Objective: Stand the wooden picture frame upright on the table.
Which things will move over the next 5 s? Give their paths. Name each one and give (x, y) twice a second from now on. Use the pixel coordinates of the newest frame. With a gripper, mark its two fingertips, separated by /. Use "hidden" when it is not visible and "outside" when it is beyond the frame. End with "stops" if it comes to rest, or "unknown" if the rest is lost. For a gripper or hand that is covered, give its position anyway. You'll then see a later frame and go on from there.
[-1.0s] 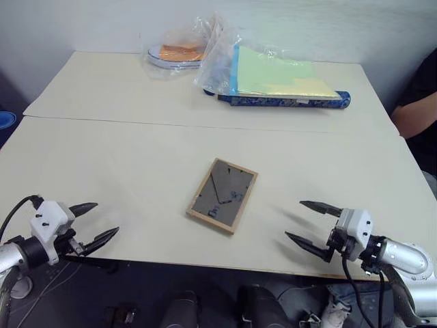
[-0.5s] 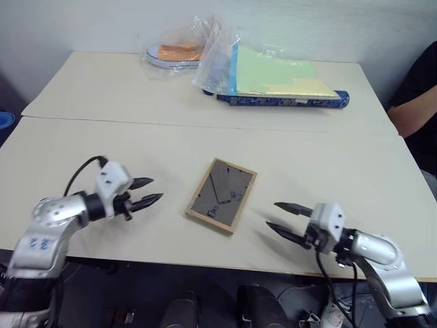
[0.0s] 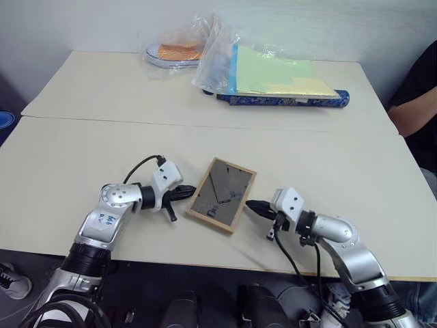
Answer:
wooden picture frame: (222, 195) (225, 198) (225, 198) (226, 197) (229, 191) (231, 181) (230, 175) (227, 169) (222, 171) (218, 185) (219, 180)
left gripper: (196, 188)/(195, 191) (199, 204)/(199, 206) (197, 212)/(199, 211) (211, 217)/(216, 212) (221, 208)/(224, 205) (221, 199)/(223, 199) (218, 192)/(221, 196) (215, 188)/(218, 190) (209, 189)/(211, 188) (201, 195)/(203, 191) (196, 182)/(198, 173)
right gripper: (246, 202)/(245, 204) (251, 196)/(251, 198) (254, 203)/(253, 205) (251, 210)/(251, 213) (255, 210)/(254, 216) (255, 191)/(249, 207) (237, 164)/(226, 191) (238, 166)/(229, 198) (250, 162)/(243, 199) (246, 162)/(244, 193) (237, 163)/(236, 181)

